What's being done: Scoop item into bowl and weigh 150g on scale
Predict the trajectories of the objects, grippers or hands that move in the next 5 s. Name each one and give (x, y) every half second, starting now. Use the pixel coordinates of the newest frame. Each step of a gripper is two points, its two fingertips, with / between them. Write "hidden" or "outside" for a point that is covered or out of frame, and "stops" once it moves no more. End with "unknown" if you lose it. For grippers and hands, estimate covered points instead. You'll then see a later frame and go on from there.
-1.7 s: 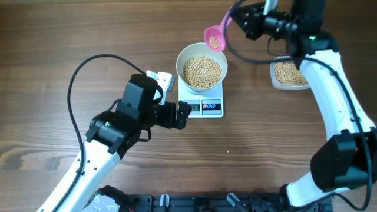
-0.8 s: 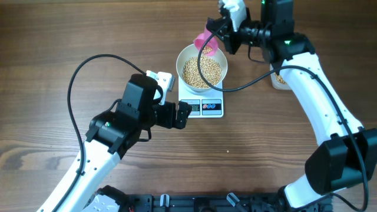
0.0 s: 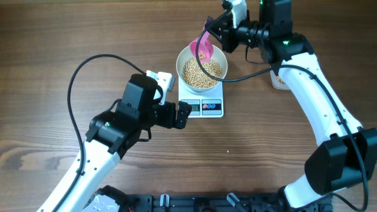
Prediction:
pink measuring scoop: (203, 44) (202, 44) (205, 43) (208, 42) (208, 42) (208, 41) (208, 40) (207, 39) (216, 35) (227, 29) (245, 28)
robot's right gripper: (207, 26)/(207, 26) (207, 25)/(207, 25) (208, 28)/(208, 28) (209, 27)/(209, 27) (209, 26)/(210, 26) (209, 26)/(209, 26) (209, 25)/(209, 25) (208, 25)/(208, 25) (207, 25)/(207, 25) (208, 20)/(208, 19) (268, 1)/(268, 1)

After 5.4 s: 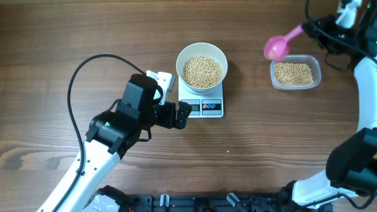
pink measuring scoop: (282, 44) (302, 56) (306, 61) (308, 66) stops
robot's right gripper: (306, 27)/(306, 28) (325, 37)/(325, 37) (319, 44)/(321, 45) (312, 35)/(329, 54) (333, 6)/(341, 34) outside/(354, 27) (357, 5)/(374, 34) (351, 28)/outside (355, 78)/outside (355, 84)/outside (351, 92)/outside

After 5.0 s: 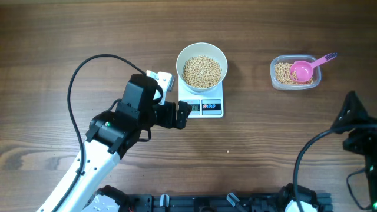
robot's right gripper: (351, 92)/outside (329, 108)/(374, 119) (308, 105)/(347, 111) (298, 103)/(334, 106) (293, 102)/(328, 106) (288, 106)/(322, 110) stops

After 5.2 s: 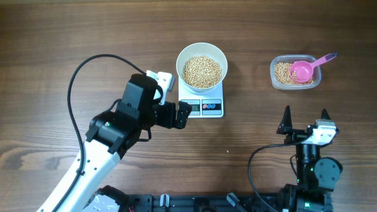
robot's left gripper: (163, 101)/(191, 108) (162, 103)/(190, 111) (140, 92)/(171, 96) (103, 95)/(136, 93) (97, 108)/(128, 107) (95, 110)/(126, 109) (98, 109)/(128, 108) (101, 113)/(131, 112) (98, 112)/(130, 112) stops

